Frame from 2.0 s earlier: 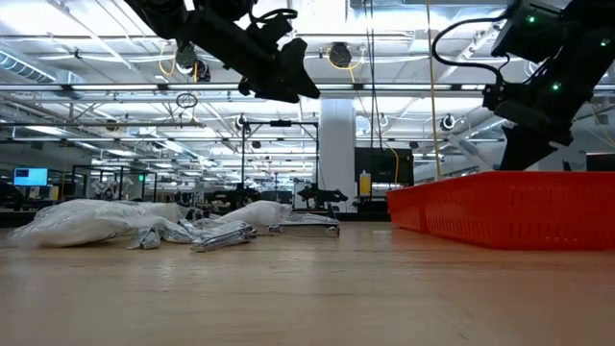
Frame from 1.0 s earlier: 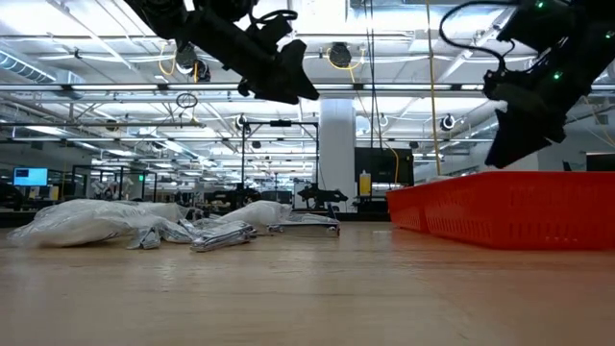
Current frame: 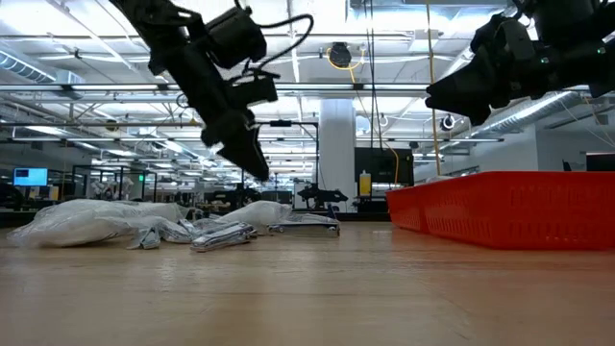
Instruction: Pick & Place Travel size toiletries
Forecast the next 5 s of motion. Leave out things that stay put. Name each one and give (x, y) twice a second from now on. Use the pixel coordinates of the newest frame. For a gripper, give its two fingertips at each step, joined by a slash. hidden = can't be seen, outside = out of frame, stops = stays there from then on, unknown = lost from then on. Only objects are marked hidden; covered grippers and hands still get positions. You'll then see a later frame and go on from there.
wrapped red toothbrush: (292, 219) (302, 221) (306, 220) (306, 220) (319, 151) (333, 81) (348, 53) (364, 36) (367, 43) (370, 51) (373, 59)
robot's left gripper: (271, 173)/(270, 179) (275, 224)/(271, 233) (264, 237)/(263, 238) (263, 238)/(263, 240) (271, 184)/(271, 184) (316, 96)/(316, 96) (347, 24)/(347, 24) (362, 43)/(362, 42) (362, 48)/(362, 47) (362, 52)/(362, 52) (353, 67)/(361, 57)
robot's right gripper: (428, 88)/(425, 99) (428, 90)/(425, 100) (428, 90)/(426, 101) (428, 90)/(426, 101) (428, 92)/(426, 102) (427, 85)/(425, 96) (411, 45)/(407, 59) (385, 30)/(382, 49) (363, 28)/(361, 43) (362, 37)/(362, 38) (365, 60)/(365, 61)

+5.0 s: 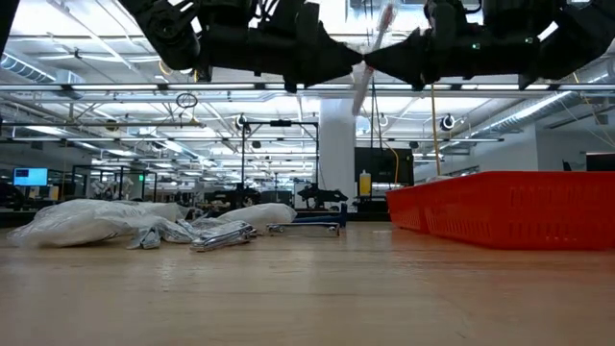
wrapped red toothbrush: (373, 59) (421, 92) (470, 127) (497, 150) (490, 179) (489, 186) stops
blue disposable razor: (213, 220) (213, 220) (213, 220) (213, 220) (213, 220) (213, 220) (213, 220) (213, 220) (213, 218) (211, 213) (282, 110)
robot's left gripper: (353, 67)/(361, 57) (332, 110)/(347, 105) (330, 116)/(344, 112) (328, 123)/(341, 120) (328, 124)/(341, 122) (325, 130)/(338, 129) (262, 181)/(278, 186) (218, 213)/(232, 216) (210, 234)/(220, 237) (211, 219)/(212, 220) (293, 106)/(293, 105)
robot's right gripper: (365, 60)/(365, 61) (427, 99)/(428, 100) (479, 149)/(480, 149) (503, 164)/(504, 164) (500, 173)/(505, 172) (466, 141)/(474, 144) (429, 104)/(435, 109) (432, 126)/(437, 129) (429, 121)/(434, 125) (428, 121)/(433, 125) (416, 101)/(421, 107)

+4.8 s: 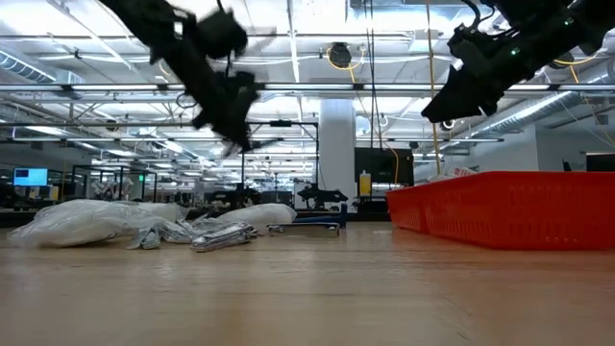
blue disposable razor: (251, 146) (328, 57) (349, 66) (354, 67) (355, 66) (364, 59) (473, 68) (573, 107) (603, 153) hidden hidden
robot's left gripper: (253, 148)/(254, 148) (329, 60)/(329, 59) (355, 67)/(356, 66) (357, 67)/(357, 67) (358, 68)/(359, 67) (355, 68)/(360, 58) (321, 83)/(337, 80) (312, 96)/(330, 93) (312, 97)/(330, 95) (294, 134)/(309, 135) (221, 190)/(240, 193)
robot's right gripper: (423, 112)/(428, 118) (396, 57)/(397, 68) (381, 48)/(381, 60) (372, 44)/(371, 57) (356, 50)/(357, 58) (360, 49)/(360, 51) (441, 37)/(440, 40) (584, 125)/(584, 129) (605, 149)/(603, 163) (521, 77)/(508, 99) (435, 38)/(431, 44)

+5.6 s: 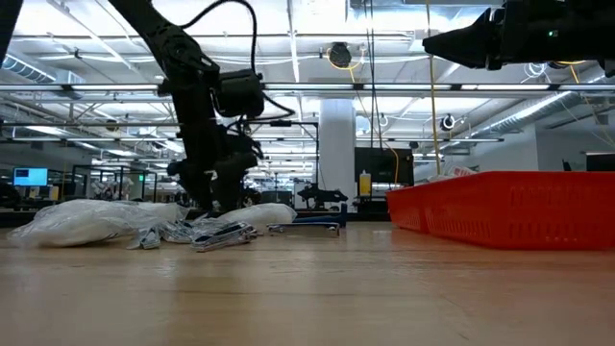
blue disposable razor: hidden hidden (224, 217) (260, 175) (306, 121) (351, 68) (362, 53) (362, 57) (368, 60) (394, 65) (520, 124)
robot's left gripper: (212, 214)/(233, 216) (206, 232)/(225, 237) (215, 236)/(218, 236) (217, 206)/(218, 206) (307, 104)/(307, 104) (354, 70)/(355, 70) (360, 60)/(360, 60) (359, 67)/(359, 66) (359, 69)/(359, 68) (329, 100)/(338, 96) (309, 131)/(321, 130)
robot's right gripper: (425, 41)/(425, 45) (425, 44)/(425, 48) (425, 53)/(424, 57) (425, 60)/(424, 64) (414, 80)/(416, 84) (396, 68)/(397, 76) (375, 43)/(375, 57) (359, 43)/(359, 52) (358, 52)/(358, 53) (377, 51)/(377, 52) (502, 131)/(502, 133)

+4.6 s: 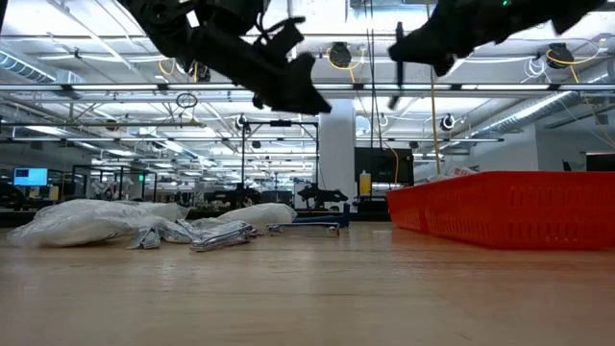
blue disposable razor: (399, 65) (550, 138) (603, 143) hidden hidden hidden hidden hidden hidden hidden hidden
robot's left gripper: (321, 110)/(331, 108) (310, 130)/(321, 130) (307, 133)/(318, 132) (306, 134)/(317, 134) (305, 138)/(316, 138) (311, 156)/(318, 158) (311, 200)/(318, 206) (312, 209)/(318, 213) (304, 217)/(309, 221) (308, 220)/(311, 222) (309, 201)/(315, 203)
robot's right gripper: (389, 54)/(389, 56) (528, 141)/(528, 142) (613, 156)/(612, 158) outside/(613, 185) (585, 142)/(576, 160) (499, 68)/(482, 86) (438, 13)/(428, 23) (435, 29)/(428, 38) stops

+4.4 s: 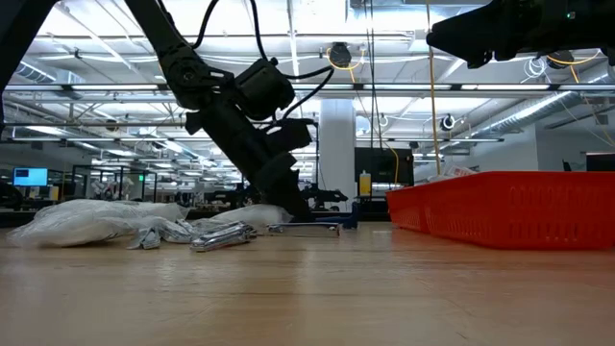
blue disposable razor: (304, 220) (301, 220) (298, 221) (295, 221) (308, 177) (321, 134) (338, 87) (347, 69) (346, 73) (346, 74) (362, 72)
robot's left gripper: (304, 223)/(307, 225) (318, 206)/(322, 203) (300, 204)/(304, 206) (292, 231)/(295, 235) (288, 238)/(288, 239) (316, 152)/(316, 152) (345, 65)/(345, 65) (350, 65)/(350, 65) (350, 75)/(350, 74) stops
robot's right gripper: (434, 28)/(427, 37) (434, 28)/(427, 37) (431, 32)/(425, 40) (431, 34)/(425, 42) (431, 37)/(425, 45) (428, 51)/(425, 59) (408, 59)/(409, 67) (374, 40)/(373, 51) (348, 51)/(349, 59) (347, 64)/(347, 65) (355, 62)/(356, 63)

